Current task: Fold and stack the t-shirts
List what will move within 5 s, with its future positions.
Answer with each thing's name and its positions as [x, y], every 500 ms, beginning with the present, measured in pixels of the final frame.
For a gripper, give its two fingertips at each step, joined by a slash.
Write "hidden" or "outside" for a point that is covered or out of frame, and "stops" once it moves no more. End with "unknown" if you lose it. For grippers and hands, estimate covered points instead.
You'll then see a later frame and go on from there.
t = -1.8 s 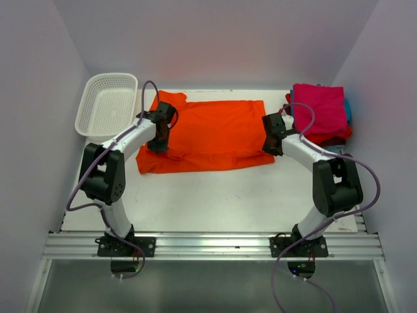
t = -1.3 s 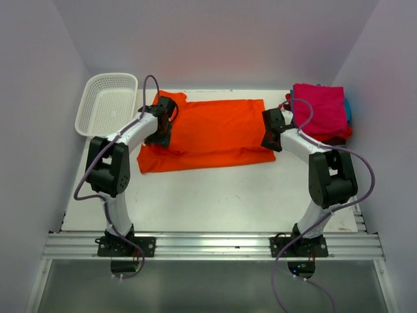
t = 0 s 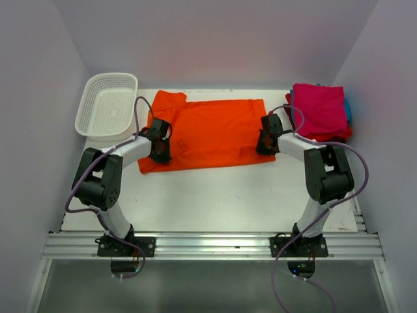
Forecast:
orange t-shirt: [207, 133] [212, 146] [211, 161] [211, 162] [208, 158] stops
robot's left gripper: [165, 162]/[168, 162] [168, 178]/[173, 177] [164, 189]/[174, 187] [155, 130]/[172, 124] [150, 123]/[165, 118] [154, 111]/[168, 107] [156, 109]/[169, 106] [164, 107]/[169, 106] [167, 108]/[167, 108] stops
robot's right gripper: [259, 153]/[259, 153] [268, 173]/[268, 173] [268, 176]/[272, 176] [256, 127]/[274, 130] [253, 127]/[268, 130] [253, 125]/[269, 127] [259, 131]/[270, 132] [268, 129]/[277, 131] [261, 122]/[269, 125] [261, 115]/[269, 118] [265, 121]/[265, 121]

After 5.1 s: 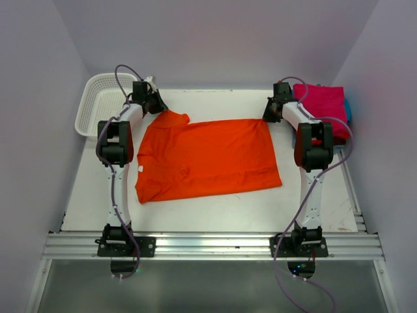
orange t-shirt: [208, 158] [209, 155] [213, 154] [213, 165] [213, 166] [213, 166] [214, 164] [214, 161] [214, 161] [214, 165] [214, 165]
robot's left gripper: [167, 109]/[168, 109] [165, 101]/[165, 101] [158, 110]/[158, 110] [157, 150]/[157, 150] [141, 156]/[160, 151] [168, 164]/[171, 163] [172, 171]/[172, 171] [185, 132]/[185, 132] [202, 118]/[202, 118] [201, 109]/[203, 109] [192, 149]/[200, 151]
robot's right gripper: [265, 121]/[265, 121] [269, 113]/[269, 113] [274, 122]/[274, 122] [278, 141]/[278, 141] [267, 145]/[287, 151] [260, 145]/[260, 145] [257, 154]/[257, 154] [240, 183]/[240, 183] [225, 198]/[225, 198] [216, 200]/[228, 199] [221, 194]/[240, 190]

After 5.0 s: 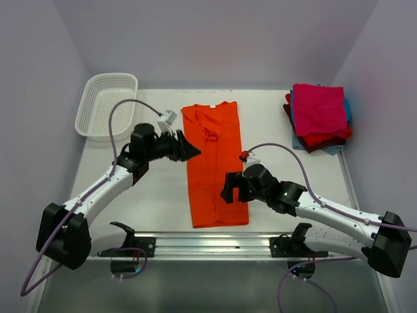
orange t-shirt: [214, 165] [214, 165] [214, 165] [214, 165] [214, 165] [214, 166] [212, 158] [212, 148] [212, 145] [211, 141] [211, 141]
robot's left gripper: [192, 149]/[200, 151] [193, 210]/[203, 210] [190, 229]/[203, 227] [190, 224]/[199, 222] [194, 220]/[201, 218] [197, 223]/[198, 223] [197, 202]/[198, 202] [190, 178]/[191, 178] [190, 166]/[191, 166] [178, 141]/[195, 137] [174, 141]/[191, 137]
robot's right gripper: [221, 194]/[240, 190] [237, 207]/[252, 207] [235, 218]/[247, 221] [236, 219]/[246, 221] [239, 220]/[246, 221] [243, 220]/[243, 220] [238, 200]/[238, 200] [244, 177]/[244, 177] [238, 165]/[238, 165] [225, 132]/[245, 133] [235, 146]/[256, 147]

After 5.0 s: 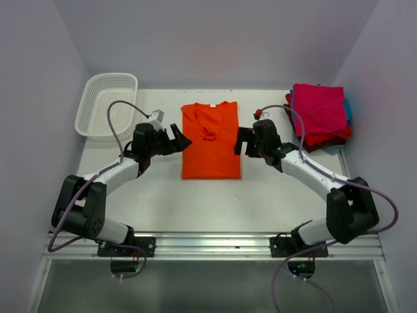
orange t-shirt: [211, 141] [211, 141] [211, 141] [211, 141] [211, 143] [211, 153] [210, 174] [210, 163] [211, 144] [209, 133] [209, 133]
robot's left gripper: [175, 145]/[191, 142] [180, 177]/[194, 174] [184, 175]/[197, 171] [186, 175]/[196, 171] [190, 177]/[190, 177] [189, 193]/[189, 193] [188, 214]/[188, 214] [192, 189]/[192, 189] [186, 145]/[186, 145] [173, 121]/[184, 111] [199, 109]/[200, 108]
robot's right gripper: [235, 148]/[256, 150] [232, 175]/[245, 179] [233, 174]/[241, 177] [234, 174]/[237, 176] [236, 176]/[237, 176] [241, 177]/[241, 177] [243, 198]/[244, 198] [241, 172]/[242, 172] [236, 132]/[237, 132] [217, 101]/[235, 105] [227, 105]/[245, 108]

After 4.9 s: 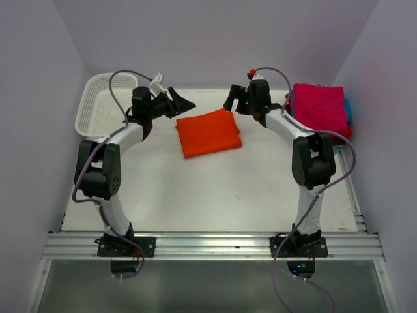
orange t-shirt: [209, 133] [209, 133] [209, 134] [207, 143] [203, 154] [239, 113] [285, 58] [315, 77] [321, 110] stops
robot's left gripper: [189, 108]/[195, 105] [213, 135]/[213, 135] [212, 134]/[212, 134] [210, 149]/[210, 149] [208, 154]/[208, 154] [187, 116]/[194, 116] [182, 149]/[188, 149] [179, 163]/[182, 162] [179, 165]/[183, 165] [180, 165]/[184, 164] [181, 172]/[183, 171]
robot's right gripper: [226, 106]/[244, 109] [241, 119]/[254, 125] [230, 123]/[243, 128] [207, 140]/[220, 141] [211, 153]/[212, 154] [222, 142]/[223, 142] [292, 52]/[292, 52] [318, 95]/[318, 97] [325, 98]/[331, 111] [328, 96]/[338, 114] [321, 118]/[321, 118]

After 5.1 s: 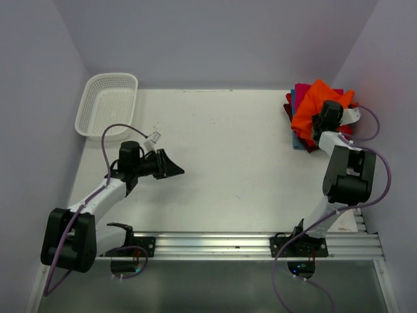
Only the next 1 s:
robot's left gripper: [181, 171]/[183, 171] [172, 145]/[183, 150] [165, 151]/[179, 156]
robot's right gripper: [320, 117]/[320, 117] [286, 105]/[304, 111] [252, 148]/[268, 144]

